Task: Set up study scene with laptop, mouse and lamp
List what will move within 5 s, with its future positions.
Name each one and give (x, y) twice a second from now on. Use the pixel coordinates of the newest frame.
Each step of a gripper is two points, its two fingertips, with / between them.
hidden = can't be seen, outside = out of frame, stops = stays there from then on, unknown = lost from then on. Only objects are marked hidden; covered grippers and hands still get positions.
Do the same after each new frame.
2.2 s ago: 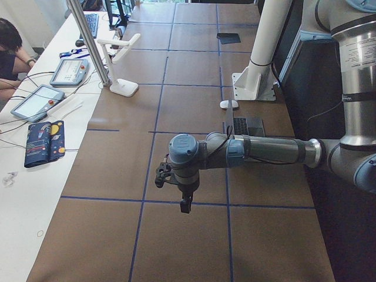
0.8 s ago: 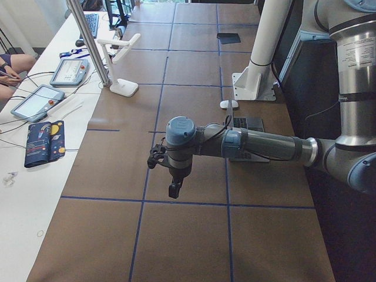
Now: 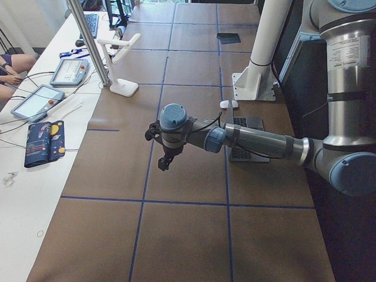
grey laptop: (246, 136) (246, 136) (246, 136) (246, 136) (246, 136) (248, 135) (252, 135) (255, 135) (241, 134) (226, 134) (205, 127)
robot's left gripper: (167, 168)/(179, 152) (171, 143)/(187, 133) (183, 120)/(199, 114) (200, 109)/(217, 104) (216, 110)/(234, 106) (223, 111)/(240, 107) (227, 113)/(237, 110) (231, 111)/(233, 110) (224, 108)/(225, 108) (208, 106)/(209, 106) (184, 94)/(185, 94)

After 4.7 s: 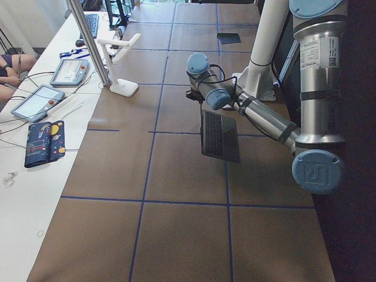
grey laptop: (220, 134) (196, 122) (172, 110) (162, 105) (159, 102) stops
robot's left gripper: (200, 102)/(201, 102) (175, 90)/(176, 90) (154, 81)/(155, 81) (142, 74)/(143, 74) (144, 75)/(145, 75) (139, 70)/(151, 71) (144, 71)/(157, 70) (161, 85)/(174, 81) (169, 120)/(183, 111) (178, 152)/(187, 137) (180, 157)/(188, 141)
robot's right gripper: (202, 4)/outside (202, 4)/outside (202, 4)/outside (202, 4)/outside (202, 4)/outside (202, 4)/outside (202, 4)/outside (201, 5)/outside (200, 8)/(198, 4) (204, 17)/(202, 13) (213, 24)/(211, 20)

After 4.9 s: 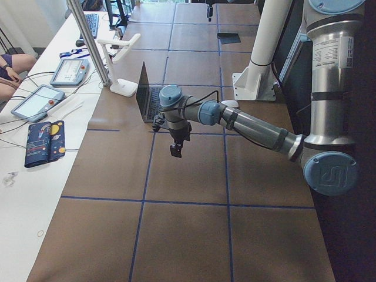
black mouse pad: (229, 38) (229, 38) (229, 38) (229, 38) (229, 38) (228, 39) (225, 42) (219, 47) (202, 57) (185, 69) (179, 72)
robot's right gripper: (210, 22)/(209, 18) (217, 28)/(216, 24) (221, 32)/(220, 27) (224, 36)/(222, 32) (224, 37)/(223, 34) (224, 36)/(223, 34) (223, 35)/(223, 35) (215, 42)/(215, 42) (199, 51)/(199, 51) (180, 61)/(180, 61) (166, 68)/(166, 68)

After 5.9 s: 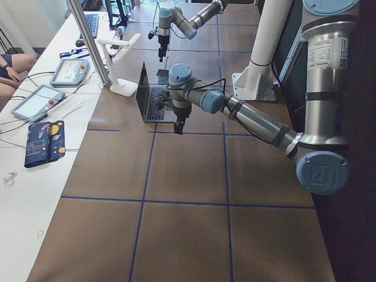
robot's left gripper: (181, 133)/(187, 118) (196, 119)/(200, 105) (212, 110)/(213, 98) (223, 103)/(224, 92) (226, 105)/(228, 94) (228, 106)/(229, 95) (230, 106)/(228, 96) (230, 110)/(228, 100) (230, 109)/(228, 99) (229, 107)/(227, 99) (228, 105)/(226, 98)
robot's right gripper: (162, 61)/(165, 56) (168, 43)/(168, 36) (182, 22)/(180, 15) (198, 4)/outside outside stops

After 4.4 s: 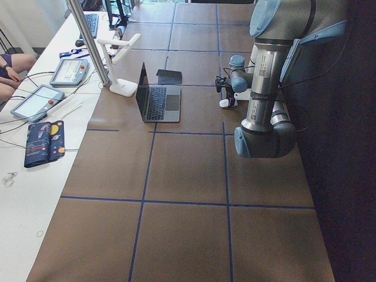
white computer mouse: (228, 103) (226, 100) (219, 95) (204, 85) (188, 76) (176, 69) (170, 66) (170, 68) stops
robot's left gripper: (230, 108)/(228, 99) (229, 106)/(227, 99) (220, 100)/(219, 93) (203, 88)/(203, 81) (189, 79)/(188, 73) (175, 73)/(175, 66) (170, 70)/(170, 64) (166, 71)/(166, 63) (170, 77)/(169, 66) (181, 83)/(181, 72) (186, 99)/(190, 88)

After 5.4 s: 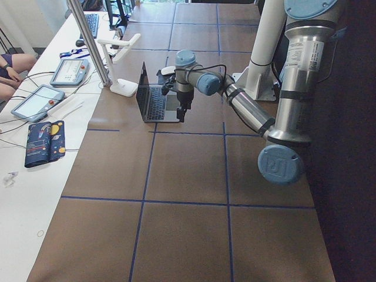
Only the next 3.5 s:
robot's left gripper: (182, 120)/(188, 109) (177, 159)/(185, 144) (180, 198)/(186, 178) (184, 207)/(188, 185) (186, 212)/(190, 191) (188, 213)/(191, 191) (193, 215)/(196, 193) (195, 217)/(198, 195)

